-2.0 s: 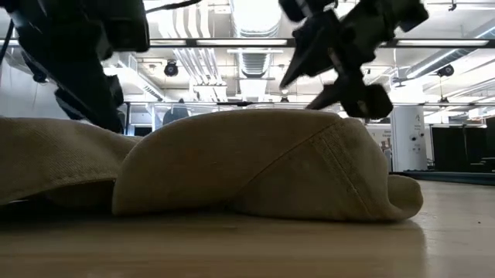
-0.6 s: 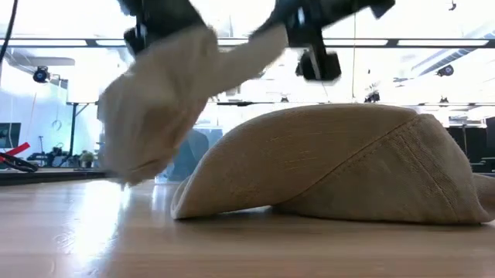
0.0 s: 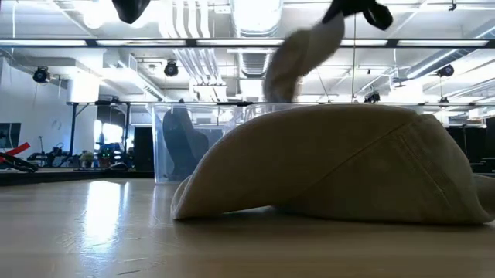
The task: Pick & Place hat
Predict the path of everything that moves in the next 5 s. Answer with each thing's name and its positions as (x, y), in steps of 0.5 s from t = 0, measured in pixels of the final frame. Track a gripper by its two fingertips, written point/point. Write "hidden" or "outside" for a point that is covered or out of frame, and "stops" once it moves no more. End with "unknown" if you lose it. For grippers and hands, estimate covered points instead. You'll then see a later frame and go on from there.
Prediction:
tan baseball cap: (300, 62) (296, 105) (294, 131) (294, 132) (292, 136) (292, 136) (292, 136) hidden (292, 136) stops
tan baseball cap: (336, 167) (336, 167) (336, 167) (336, 167) (336, 167) (336, 167) (337, 172) (356, 151) (317, 54) hidden hidden
robot's left gripper: outside (191, 5)/outside (170, 47)/(174, 33) (177, 51)/(177, 38) (222, 58)/(219, 48) (265, 65)/(264, 54) (273, 135)/(279, 136) (274, 162)/(275, 163) outside outside outside
robot's right gripper: (323, 23)/(323, 23) (300, 92)/(300, 92) (288, 104)/(293, 108) (299, 57)/(306, 66) (344, 26)/(352, 35) (373, 9)/(379, 20) (372, 8)/(378, 19) (372, 9)/(378, 19) (375, 3)/(380, 15) outside outside

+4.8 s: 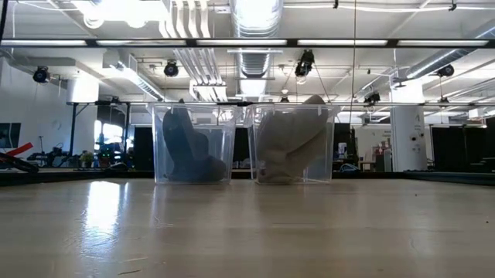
tan baseball cap: (292, 136) (292, 136) (292, 136) (292, 136) (292, 136) (292, 137) (292, 138) (292, 139) (293, 144) (306, 146) (326, 148)
tan baseball cap: hidden hidden hidden hidden hidden hidden hidden (293, 91) (291, 113) (307, 121) (328, 124)
clear plastic bin with tan caps: (292, 144) (292, 144) (292, 144) (292, 144) (292, 144) (292, 144) (292, 144) (292, 144) (294, 143) (306, 143) (326, 145)
robot's left gripper: outside outside outside outside outside outside (180, 16)/outside (182, 28)/(197, 8) stops
robot's right gripper: outside outside outside outside outside outside (299, 36)/(299, 36) (301, 51)/(302, 53) (283, 93)/(284, 94) (301, 94)/(303, 95) (323, 112)/(325, 113)

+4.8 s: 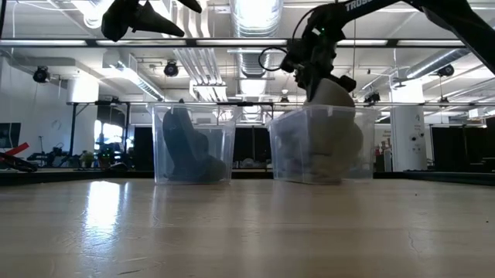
tan baseball cap: (323, 148) (331, 148) (339, 149) (343, 150) (340, 150) (337, 150) (339, 150) (341, 151) (339, 147) (336, 144) (321, 147)
tan baseball cap: (325, 124) (334, 124) (343, 125) (346, 125) (342, 125) (338, 124) (339, 129) (342, 134) (341, 129) (341, 123) (325, 125)
clear plastic bin with tan caps: (323, 144) (332, 145) (342, 145) (347, 145) (344, 146) (341, 146) (343, 146) (347, 147) (342, 142) (338, 138) (320, 140)
robot's right gripper: (312, 103)/(314, 103) (324, 113)/(326, 113) (326, 105)/(331, 106) (338, 79)/(349, 80) (363, 99)/(370, 99) (365, 117)/(371, 119) (355, 107)/(362, 108) (371, 116)/(373, 116) (386, 125)/(387, 126) (319, 97)/(324, 100) (285, 103)/(294, 110)

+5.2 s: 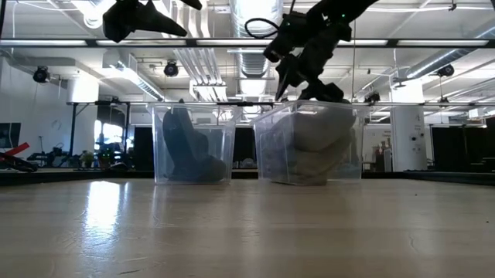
tan baseball cap: (314, 128) (314, 128) (314, 128) (314, 128) (314, 128) (314, 128) (313, 127) (311, 127) (303, 127) stops
clear plastic bin with dark caps: (193, 144) (193, 144) (193, 144) (193, 144) (193, 144) (200, 144) (208, 144) (207, 144) stops
robot's left gripper: (185, 30)/(198, 8) (164, 19)/outside (120, 66)/(141, 63) (122, 88)/(141, 88) (130, 113)/(146, 112) (155, 132)/(169, 129) (155, 130)/(168, 127) (154, 125)/(167, 123) (152, 125)/(165, 122) (145, 114)/(157, 112) (142, 91)/(154, 86)
robot's right gripper: (277, 100)/(290, 110) (296, 68)/(307, 77) (332, 92)/(345, 94) (342, 111)/(354, 113) (343, 120)/(354, 122) (340, 124)/(352, 127) (343, 121)/(355, 124) (359, 109)/(370, 114) (344, 107)/(355, 112) (333, 110)/(344, 115) (353, 72)/(364, 82)

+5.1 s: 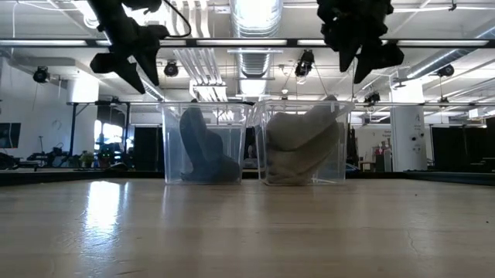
dark grey baseball cap: hidden hidden hidden hidden hidden (472, 185) (389, 175) (345, 175) (304, 167) (278, 132) (242, 84)
robot's left gripper: (144, 89)/(155, 83) (148, 79)/(159, 71) (156, 66)/(166, 54) outside (188, 18)/outside (166, 33)/(165, 0) (167, 116)/(182, 87) (194, 167)/(213, 143) (200, 180)/(220, 156) (225, 132)/(228, 126) (206, 35)/(206, 34)
robot's right gripper: (345, 72)/(356, 82) (321, 105)/(334, 113) (315, 86)/(327, 97) (491, 5)/outside outside outside (378, 137)/(392, 162) (316, 141)/(332, 168) (269, 142)/(286, 169) (259, 119)/(274, 148) (275, 2)/(282, 26)

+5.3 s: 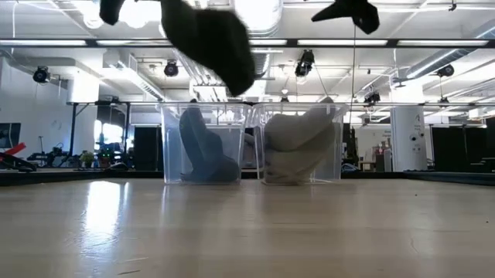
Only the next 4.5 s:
dark grey baseball cap: (210, 42) (203, 94) (209, 122) (209, 132) (209, 137) stops
robot's left gripper: outside (180, 50)/(181, 50) (196, 76)/(197, 75) (205, 108)/(206, 107) (196, 91)/(206, 83) (181, 24)/(187, 11) outside outside (113, 21)/outside (114, 71)/(101, 51)
robot's right gripper: (303, 2)/(310, 19) (308, 28)/(317, 42) (308, 31)/(317, 44) (308, 32)/(317, 45) (307, 34)/(316, 48) (318, 10)/(323, 24) outside/(356, 13) (392, 37)/(390, 55) (401, 69)/(399, 85) (411, 122)/(410, 134)

